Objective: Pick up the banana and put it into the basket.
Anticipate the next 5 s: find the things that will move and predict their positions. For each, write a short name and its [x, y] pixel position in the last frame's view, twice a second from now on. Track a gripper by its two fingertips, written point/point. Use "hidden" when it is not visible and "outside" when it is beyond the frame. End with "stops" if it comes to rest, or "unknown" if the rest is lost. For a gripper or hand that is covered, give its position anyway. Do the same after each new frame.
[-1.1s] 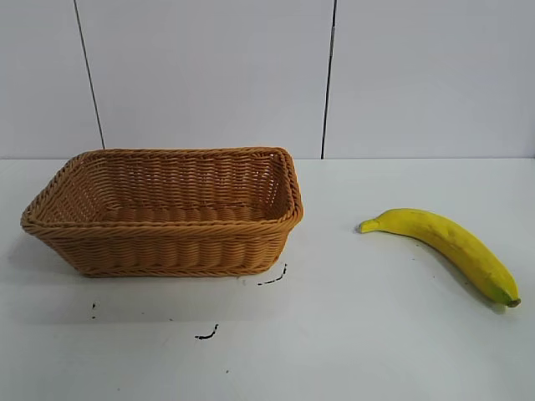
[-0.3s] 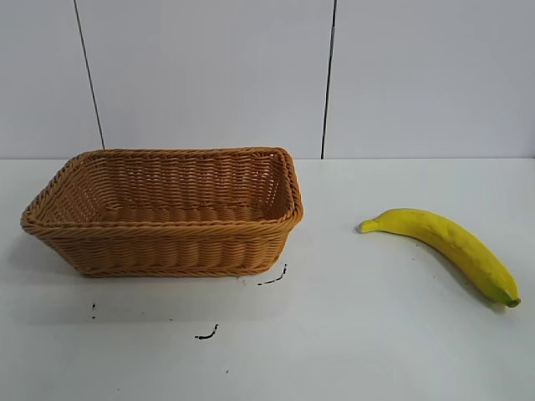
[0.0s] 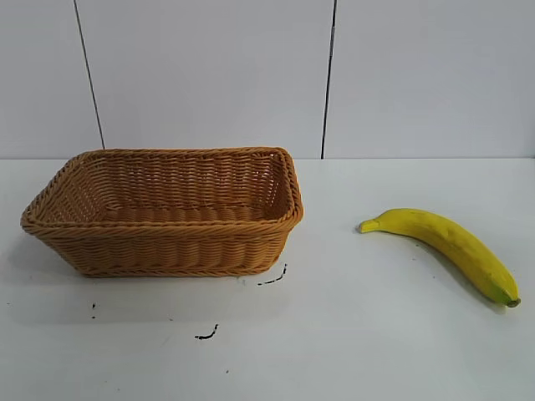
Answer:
yellow banana: [451, 245] [451, 245] [451, 245] [451, 245] [451, 245] [451, 245] [451, 245] [455, 217] [442, 139] [349, 89] [227, 102]
robot's right gripper: outside outside [490, 121]/outside [456, 176]/[497, 166] [432, 211]/[470, 199] [424, 240]/[462, 229] [436, 242]/[457, 236] [448, 193]/[467, 188] [415, 105]/[434, 100] [282, 94]/[296, 86] [162, 108]/[173, 94]

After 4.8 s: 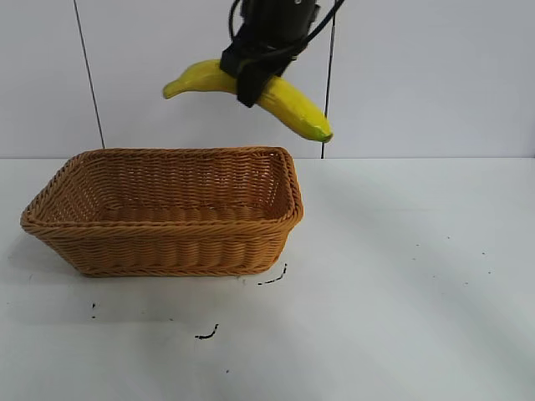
yellow banana: [256, 92] [166, 125] [171, 178] [175, 200] [176, 206] stops
robot's right gripper: [191, 104]/[202, 91] [168, 166]/[177, 151] [168, 185]/[177, 170] [161, 177]/[191, 150] [248, 113]/[286, 106] [383, 104]/[422, 99] [427, 91]/[473, 88] [524, 102]/outside outside outside outside

